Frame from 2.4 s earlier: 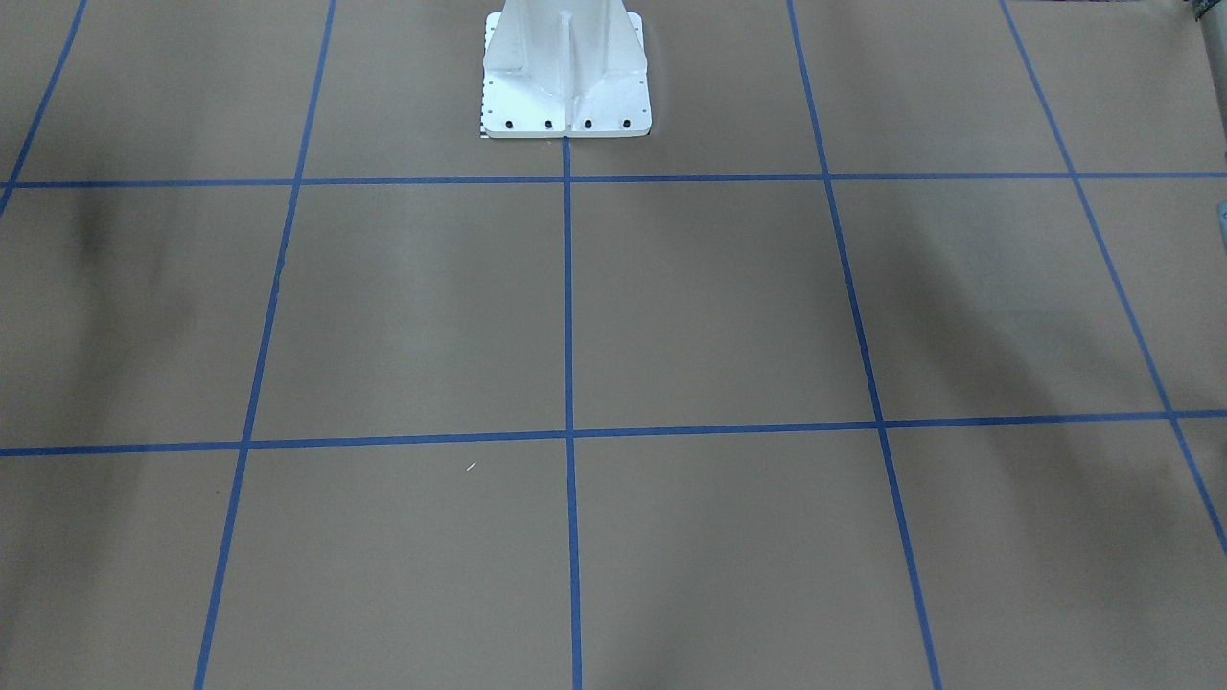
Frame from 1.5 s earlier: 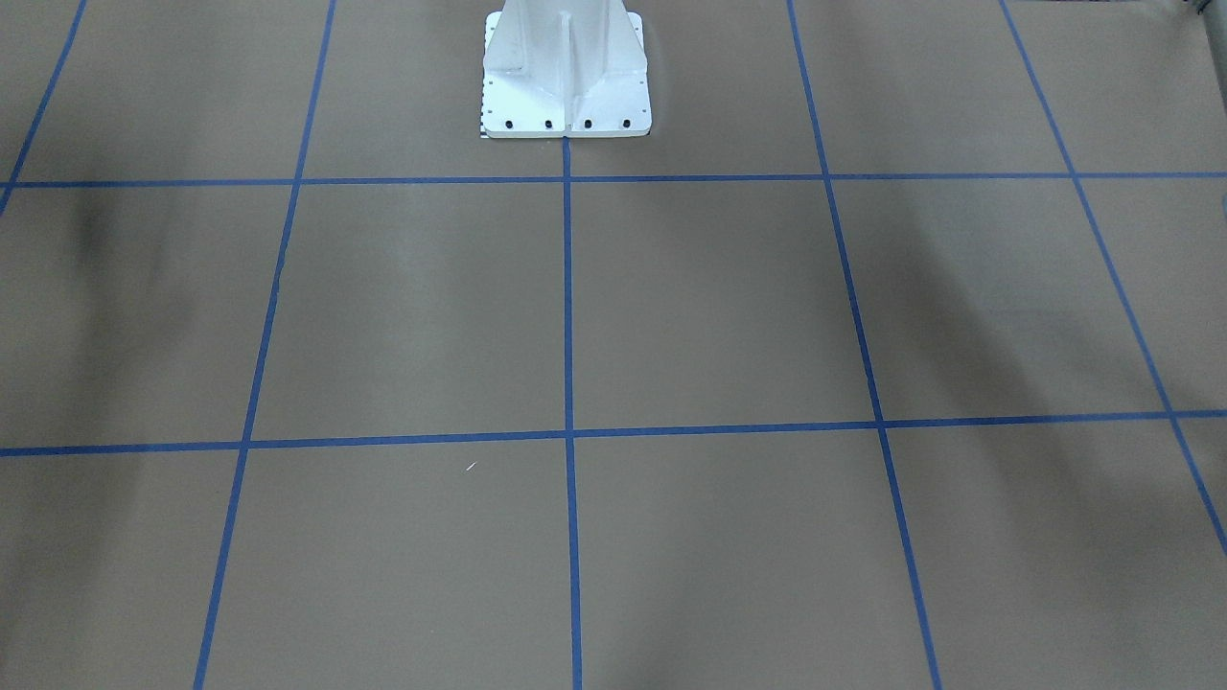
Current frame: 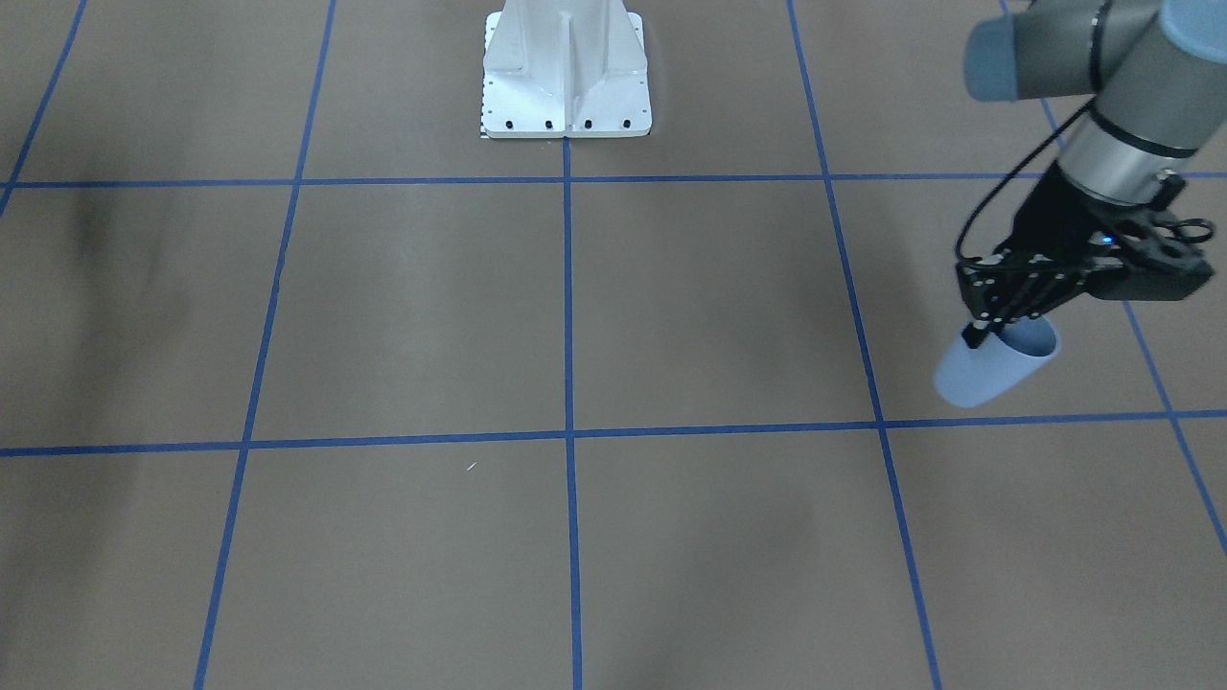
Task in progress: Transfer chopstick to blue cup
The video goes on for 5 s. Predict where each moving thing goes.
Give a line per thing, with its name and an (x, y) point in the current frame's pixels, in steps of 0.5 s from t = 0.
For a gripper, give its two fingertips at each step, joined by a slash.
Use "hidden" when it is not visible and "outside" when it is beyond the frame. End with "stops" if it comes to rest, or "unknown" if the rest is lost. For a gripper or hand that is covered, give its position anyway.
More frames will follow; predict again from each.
blue cup: (997, 360) (771, 320) (622, 294) (567, 284) (559, 280) stops
right gripper: (970, 345)/(985, 345) (739, 312)/(753, 312) (588, 292)/(601, 291) (533, 283)/(551, 281) (524, 278)/(553, 274) (512, 260)/(561, 256) (496, 227)/(574, 228) (700, 267)/(796, 282) (934, 320)/(1043, 349) outside outside

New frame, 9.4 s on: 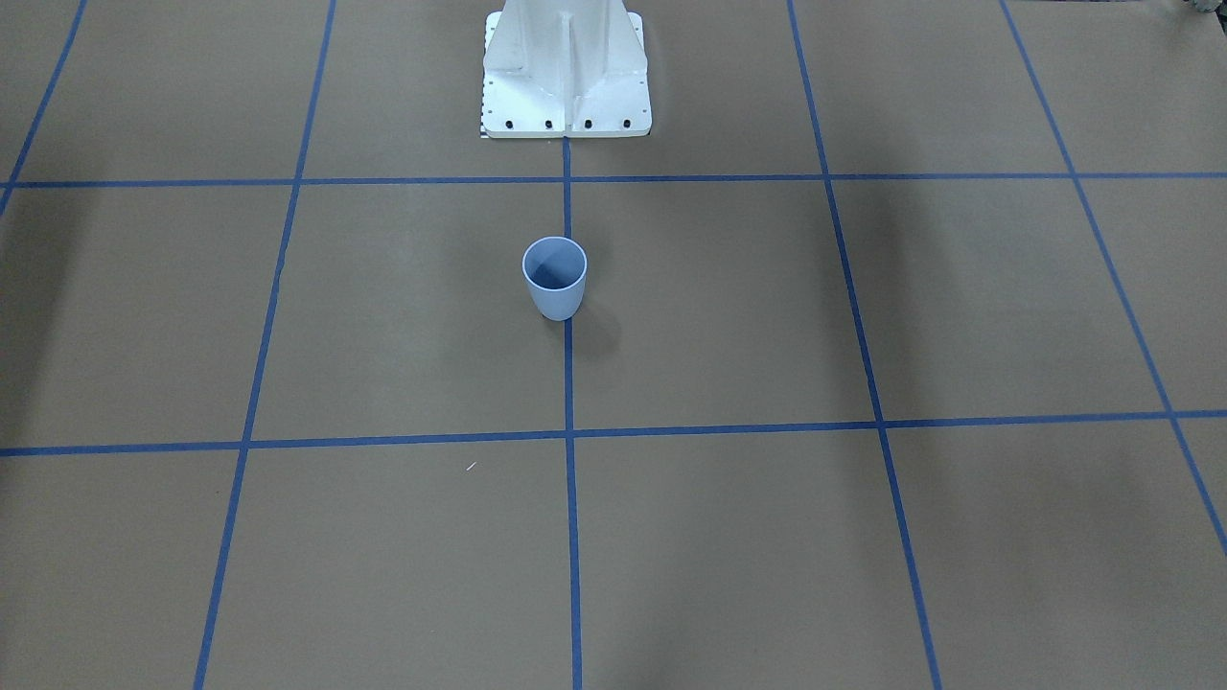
pink chopstick: hidden hidden hidden (308, 273) (380, 248) (452, 222) (486, 221) (500, 233) (513, 245) stops
left gripper: outside outside outside (260, 258)/(265, 248) (341, 231)/(345, 221) (422, 203)/(424, 194) (462, 197)/(466, 181) (481, 203)/(486, 176) (500, 208)/(506, 171) (506, 214)/(517, 163) (416, 267)/(446, 203)

